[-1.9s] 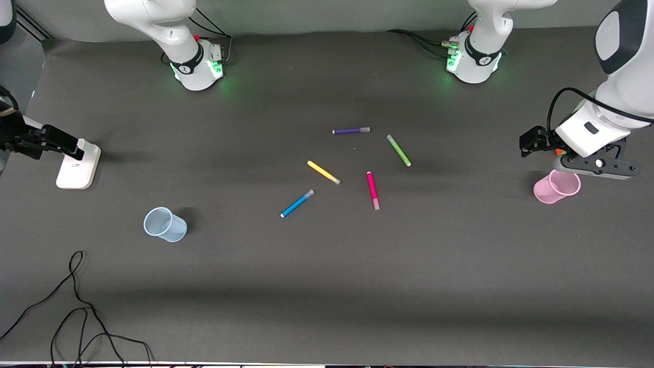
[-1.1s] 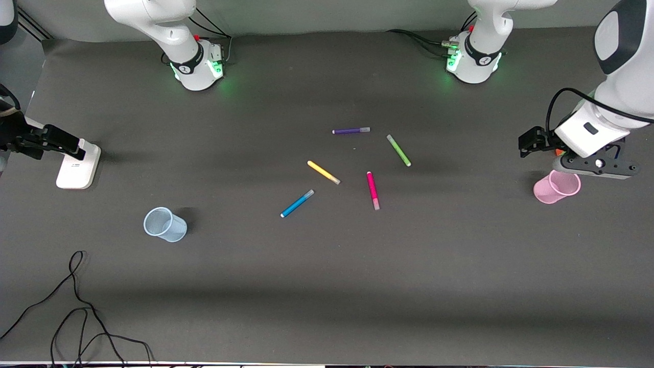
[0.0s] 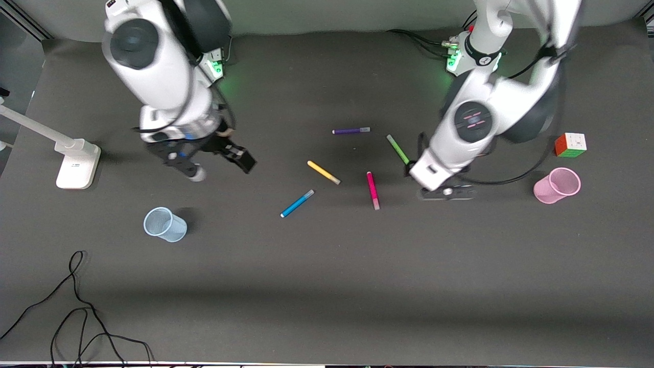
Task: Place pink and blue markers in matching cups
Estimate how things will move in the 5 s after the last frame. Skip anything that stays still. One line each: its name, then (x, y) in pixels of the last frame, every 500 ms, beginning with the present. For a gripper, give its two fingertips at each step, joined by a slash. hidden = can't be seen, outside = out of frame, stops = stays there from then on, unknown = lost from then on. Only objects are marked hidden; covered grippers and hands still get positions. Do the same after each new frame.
blue marker: (297, 203) (297, 203) (297, 203) (297, 203) (297, 203) (297, 203) (297, 203) (288, 204) (274, 205) (260, 205) (205, 203)
pink marker: (373, 190) (373, 190) hidden hidden hidden (411, 182) (466, 178) (520, 176) (565, 176) (610, 175) (610, 178)
robot's left gripper: (413, 177)/(444, 176) (371, 194)/(398, 190) (364, 201)/(388, 197) (362, 197)/(385, 193) (371, 196)/(378, 195) (398, 194)/(403, 193) (463, 189)/(469, 188) (514, 184)/(521, 184) (517, 185)/(524, 185) (597, 184)/(605, 185) (611, 191)/(619, 194)
robot's right gripper: (221, 152)/(250, 170) (269, 148)/(290, 172) (277, 162)/(296, 186) (287, 183)/(304, 205) (291, 193)/(306, 213) (292, 193)/(307, 213) (301, 190)/(315, 208) (306, 197)/(312, 204) (306, 200)/(309, 203) (283, 198)/(287, 201) (204, 191)/(210, 194)

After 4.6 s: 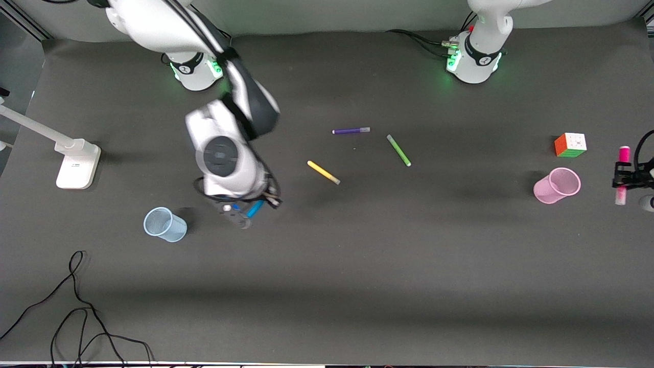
blue marker: (256, 205) (184, 202) (112, 199) (107, 193) (118, 193) (138, 202) (149, 208) (154, 209) (160, 213) (162, 218) (162, 218)
pink marker: (622, 175) (605, 179) (587, 182) (573, 183) (565, 182) (560, 181) (552, 186) stops
robot's left gripper: (614, 183)/(622, 185) (598, 188)/(605, 191) (575, 184)/(581, 188) (565, 186)/(569, 191) (555, 183)/(559, 188) (549, 182)/(552, 187) (549, 175)/(564, 192) (567, 180)/(591, 204) (585, 169)/(616, 194) (558, 158)/(599, 172) (537, 156)/(580, 164)
robot's right gripper: (265, 195)/(269, 198) (176, 189)/(182, 191) (105, 183)/(111, 183) (104, 171)/(110, 171) (115, 179)/(121, 179) (136, 190)/(141, 189) (145, 195)/(150, 195) (150, 197)/(154, 197) (153, 199)/(161, 199) (138, 207)/(162, 206) (116, 204)/(146, 206)

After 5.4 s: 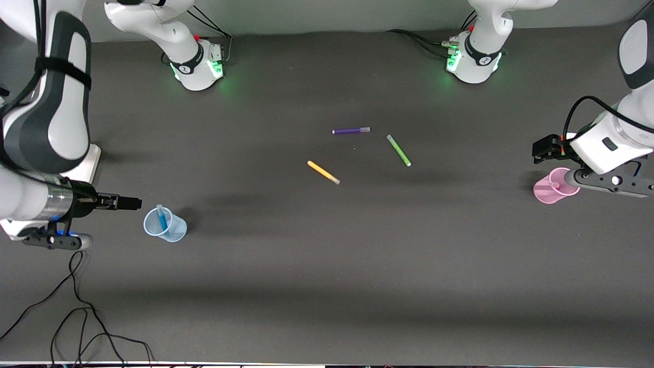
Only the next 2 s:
robot's right gripper: (106, 201)/(139, 204) (87, 189)/(120, 193) (65, 175)/(98, 181) (42, 171)/(76, 174) (38, 172)/(75, 173)

